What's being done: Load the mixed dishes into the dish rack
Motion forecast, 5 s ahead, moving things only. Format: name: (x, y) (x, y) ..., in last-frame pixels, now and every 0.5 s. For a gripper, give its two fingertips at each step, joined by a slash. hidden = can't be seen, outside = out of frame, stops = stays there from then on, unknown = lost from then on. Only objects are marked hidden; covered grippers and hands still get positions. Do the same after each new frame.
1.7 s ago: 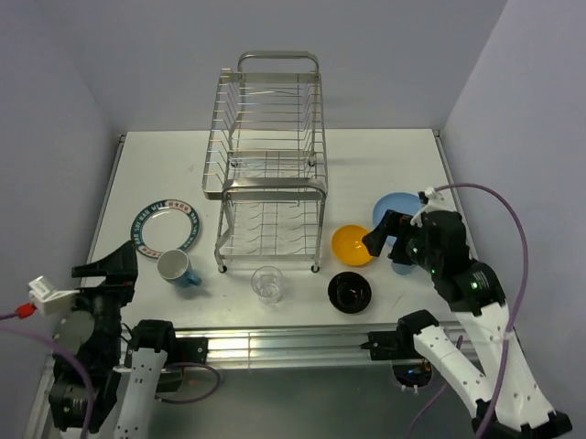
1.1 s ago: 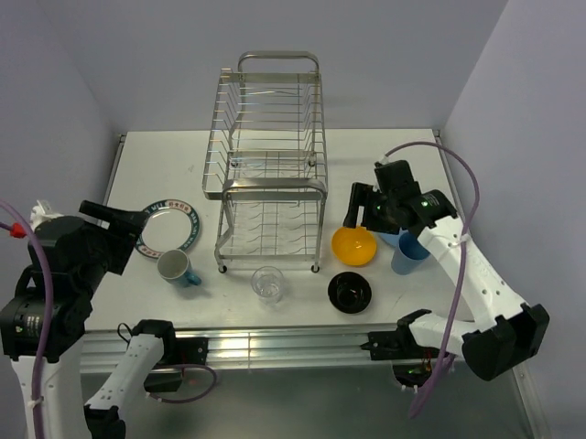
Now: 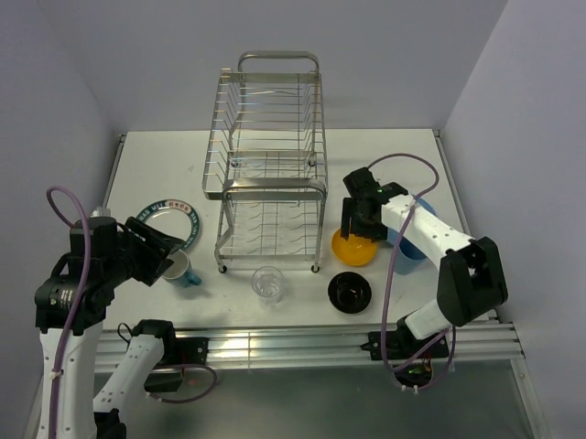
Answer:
orange bowl: (353, 245) (353, 245) (352, 240) (351, 233) (350, 227) (352, 199) (357, 178) (367, 176) (361, 192) (340, 242) (320, 299)
robot's left gripper: (171, 259)/(183, 240) (175, 256)/(187, 238) (176, 257)/(188, 239) (178, 254)/(190, 237) (179, 250)/(189, 236) (146, 182)/(161, 165) (187, 109)/(200, 111) (296, 133)/(307, 148) (316, 180)/(328, 207) (285, 203)/(295, 235) (294, 273)/(298, 312)
robot's right gripper: (349, 238)/(373, 241) (358, 243)/(382, 247) (361, 258)/(368, 259) (361, 251)/(367, 253) (372, 230)/(372, 230) (375, 192)/(375, 192) (378, 187)/(378, 187) (388, 187)/(388, 187) (378, 196)/(378, 196) (361, 239)/(361, 239) (335, 296)/(335, 296)

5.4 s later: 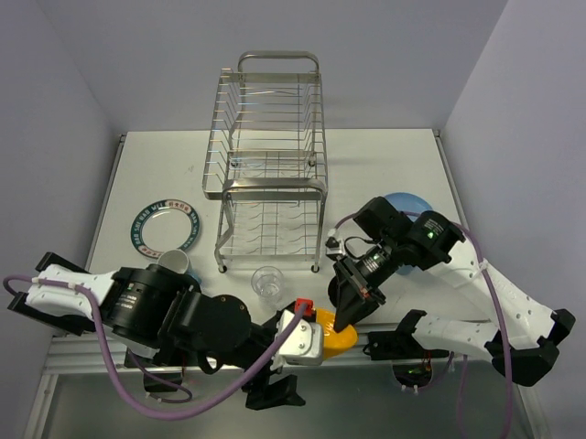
orange bowl: (326, 331) (331, 354) (331, 355) (331, 358) (325, 358) (309, 335) (303, 302) (267, 207) (272, 135) (258, 77) (128, 66)
robot's left gripper: (311, 356)/(307, 400) (307, 342)/(305, 388) (313, 348)/(309, 393) (312, 366)/(311, 380) (314, 380)/(314, 380) (299, 344)/(299, 345) (311, 314)/(311, 315) (262, 238)/(262, 239) (160, 80)/(160, 80) (274, 89)/(275, 89) (104, 46)/(105, 46)
robot's right gripper: (336, 329)/(336, 329) (346, 348)/(346, 348) (343, 348)/(343, 348) (341, 348)/(341, 348) (330, 340)/(336, 342) (313, 325)/(330, 330) (320, 288)/(338, 301) (329, 276)/(347, 288) (326, 262)/(345, 271) stops

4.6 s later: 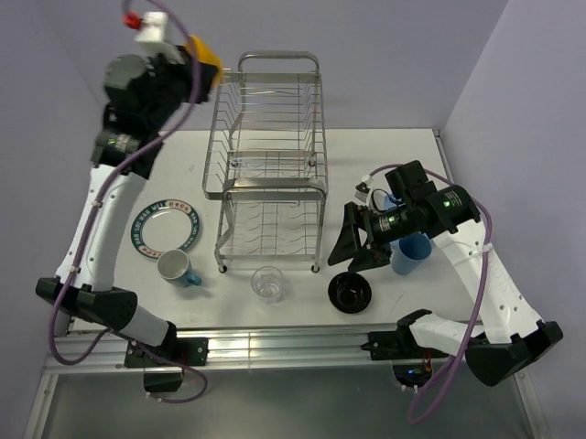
orange bowl: (201, 63) (101, 67) (170, 131) (203, 167) (225, 186) (246, 204) (247, 206) (250, 210) (254, 210) (255, 213) (255, 221)
robot's left gripper: (216, 66)/(217, 66) (102, 64)/(102, 64) (162, 126)/(162, 126) (200, 156)/(200, 155) (231, 173)/(231, 172) (246, 192)/(246, 192) (249, 195)/(249, 195) (252, 196)/(252, 196) (253, 190)/(253, 190) (256, 200)/(256, 199) (257, 206)/(257, 204)
robot's right gripper: (329, 261)/(348, 269) (328, 261)/(347, 269) (327, 260)/(347, 268) (328, 266)/(348, 274) (330, 267)/(350, 275) (331, 269)/(351, 277) (332, 273)/(352, 281) (332, 273)/(352, 281) (331, 272)/(350, 281) (333, 273)/(352, 284) (333, 274)/(352, 286)

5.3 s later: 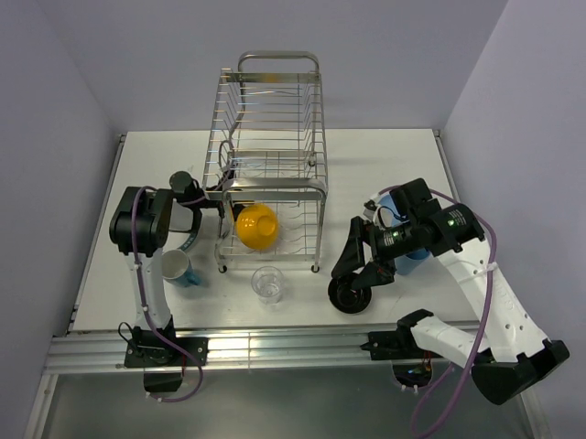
orange bowl: (256, 226) (246, 226) (236, 219) (231, 216) (230, 218) (231, 220) (231, 220) (231, 220) (231, 220) (231, 216) (232, 211)
two-tier metal dish rack: (270, 165) (259, 165) (248, 165) stops
robot's left gripper: (256, 214)/(254, 202) (238, 214)/(234, 191) (240, 202)/(236, 186) (235, 201)/(231, 183) (224, 189)/(219, 173) (200, 188)/(193, 171) (191, 173)/(191, 171) (196, 208)/(196, 208) (211, 229)/(211, 229) (217, 222)/(217, 222) (219, 211)/(219, 211)

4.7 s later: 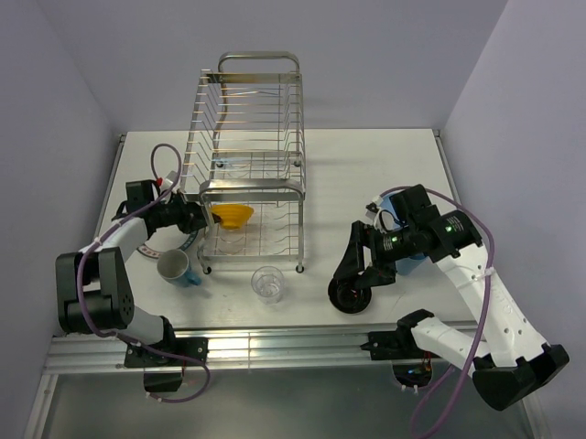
orange bowl: (232, 214) (232, 208) (233, 205) (233, 203) stops
robot's left gripper: (220, 219)/(220, 219) (219, 209)/(219, 209) (219, 207)/(219, 207) (219, 204)/(219, 204) (219, 208)/(219, 208) (219, 212)/(219, 212) (218, 207)/(218, 207) (188, 203)/(193, 196) (173, 220)/(182, 208) (174, 223)/(183, 210) (175, 225)/(184, 212)
robot's right gripper: (335, 276)/(355, 285) (335, 278)/(355, 287) (335, 278)/(355, 288) (335, 279)/(355, 289) (335, 280)/(355, 290) (335, 281)/(355, 291) (335, 282)/(355, 291) (347, 293)/(373, 301) (338, 294)/(363, 296) (335, 299)/(354, 298) (331, 296)/(348, 294)

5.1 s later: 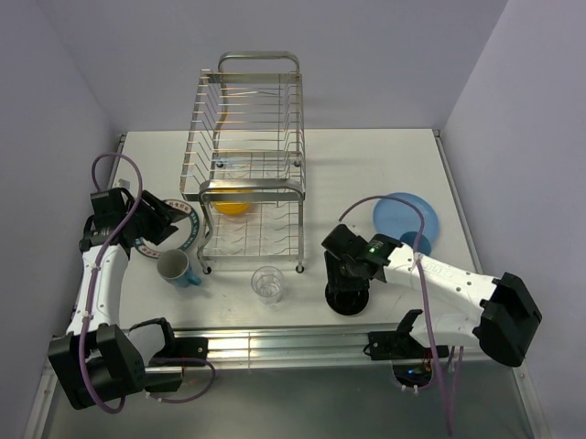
black and tan bowl: (347, 294) (347, 294) (347, 294) (352, 293) (352, 252) (327, 198) (287, 160) (267, 162) (265, 174) (268, 176) (273, 178)
robot's left gripper: (176, 227)/(185, 214) (176, 224)/(185, 211) (177, 229)/(186, 215) (177, 229)/(186, 215) (178, 230)/(187, 217) (180, 223)/(187, 210) (180, 213)/(186, 201) stops
robot's right gripper: (332, 290)/(349, 289) (326, 287)/(342, 286) (321, 298)/(333, 296) (331, 297)/(334, 297) (339, 247)/(340, 248) (319, 184)/(320, 185) (288, 148)/(288, 149) (269, 154)/(269, 155) (269, 164)/(269, 165) (273, 169)/(273, 170) (282, 174)/(283, 179)

